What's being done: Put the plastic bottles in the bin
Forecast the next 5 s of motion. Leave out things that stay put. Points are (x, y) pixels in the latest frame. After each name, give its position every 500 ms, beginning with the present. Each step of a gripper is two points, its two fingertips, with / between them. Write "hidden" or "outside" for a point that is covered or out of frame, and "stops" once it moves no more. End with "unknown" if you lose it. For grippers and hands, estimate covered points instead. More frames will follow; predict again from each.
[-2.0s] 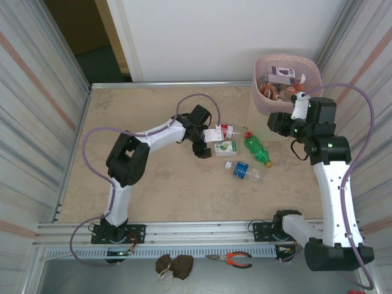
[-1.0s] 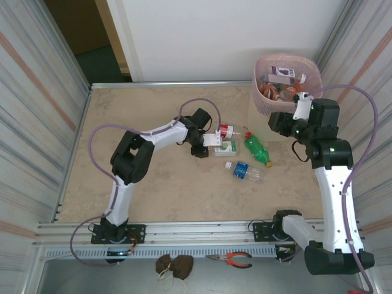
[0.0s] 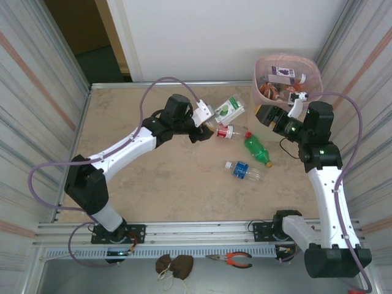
clear bottle with white and green label: (228, 111) (238, 101) (242, 105) (256, 88) hidden hidden hidden hidden hidden hidden hidden
robot's left gripper: (210, 124)/(214, 131) (222, 117)/(226, 124) (224, 118)/(229, 126) (221, 113)/(229, 128) (218, 115)/(226, 130) (218, 115)/(226, 130) (219, 117)/(226, 132) (215, 118)/(223, 133) stops
robot's right gripper: (257, 109)/(266, 114) (249, 99)/(257, 104) (248, 96)/(253, 99) (256, 85)/(262, 87) (289, 62)/(299, 62) (290, 68)/(300, 62) (290, 75)/(298, 68) (279, 86)/(289, 74) (273, 82)/(289, 68) (288, 71)/(301, 68) (296, 88)/(302, 90)

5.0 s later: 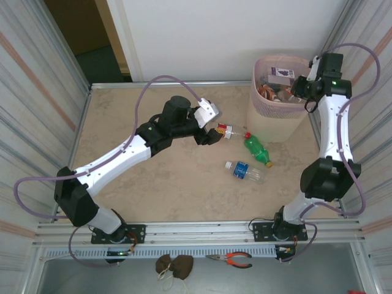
clear bottle with blue label: (246, 171) (246, 171) (246, 171) (246, 171) (246, 171) (246, 171) (246, 171) (246, 171) (245, 170) (245, 168) (243, 149)
robot's left gripper: (215, 117)/(223, 132) (216, 118)/(224, 133) (216, 118)/(224, 133) (214, 118)/(222, 133) (208, 122)/(217, 135) (192, 122)/(202, 133) (174, 125)/(185, 135) stops
robot's right gripper: (296, 89)/(301, 90) (296, 95)/(301, 97) (298, 85)/(305, 88) (273, 103)/(281, 103) (257, 135)/(266, 131) (233, 158)/(240, 148) (223, 167)/(228, 155) (225, 172)/(229, 163) (226, 171)/(229, 164) (225, 163)/(227, 157) (227, 133)/(231, 128)

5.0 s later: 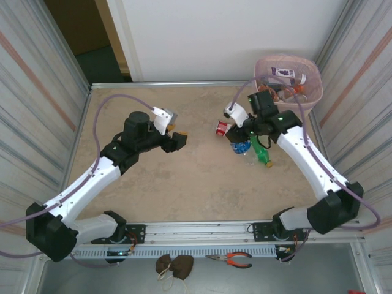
clear bottle with blue label: (243, 149) (252, 110) (271, 77) (279, 70) (277, 75) (275, 80) (275, 84) (276, 88) (280, 89) (287, 88) (289, 87)
robot's right gripper: (227, 134)/(231, 129) (250, 86)/(256, 83) (294, 47)/(298, 49) (302, 52)/(305, 56) (293, 62)/(295, 67) (293, 73)/(300, 82) (289, 60)/(301, 66) (262, 66)/(273, 67) (271, 75)/(282, 75) (281, 75)/(295, 77) (279, 77)/(294, 79)

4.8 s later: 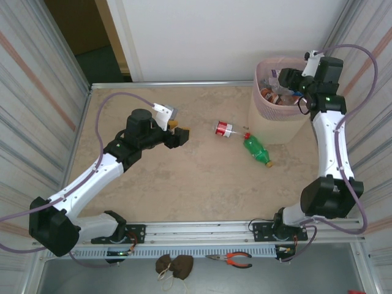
robot's right gripper: (283, 73)/(298, 75) (265, 103)/(280, 101) (262, 112)/(278, 105) (264, 108)/(280, 102) (264, 116)/(280, 109) (255, 133)/(269, 124) (252, 147)/(265, 137) (247, 149)/(259, 139) (244, 149)/(255, 140) (244, 151)/(253, 143) (240, 145)/(249, 138)

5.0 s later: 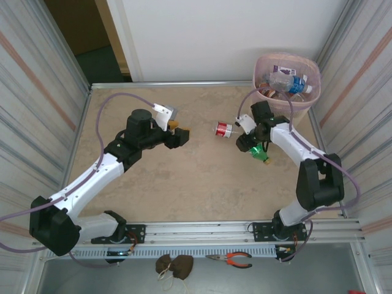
green bottle with yellow cap: (255, 148) (253, 113) (278, 69) (273, 71) (268, 74) (264, 76) (263, 77) (264, 81) stops
robot's right gripper: (240, 145)/(250, 138) (241, 107)/(252, 101) (273, 52)/(285, 55) (270, 52)/(280, 58) (263, 61)/(272, 66) (266, 52)/(279, 58) (264, 52)/(268, 54) (261, 70)/(265, 72) (260, 66)/(265, 68) (258, 84)/(262, 85) (254, 81)/(259, 82)

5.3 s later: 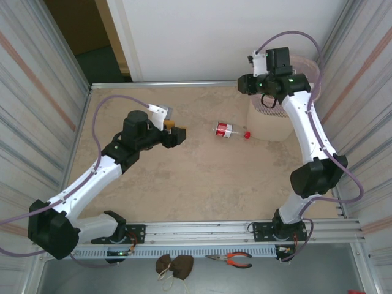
clear bottle with red label and cap: (230, 130) (230, 130) (230, 131) (230, 132) (230, 135) (227, 133) (224, 121) (251, 88) (289, 68) (288, 77) (287, 87)
robot's right gripper: (240, 84)/(247, 83) (213, 112)/(219, 101) (214, 130)/(219, 114) (215, 140)/(219, 125) (215, 140)/(217, 130) (210, 140)/(213, 131) (207, 116)/(211, 108) (245, 71)/(252, 68) (302, 46)/(305, 54) (304, 63)/(309, 72) (291, 72)/(299, 84)

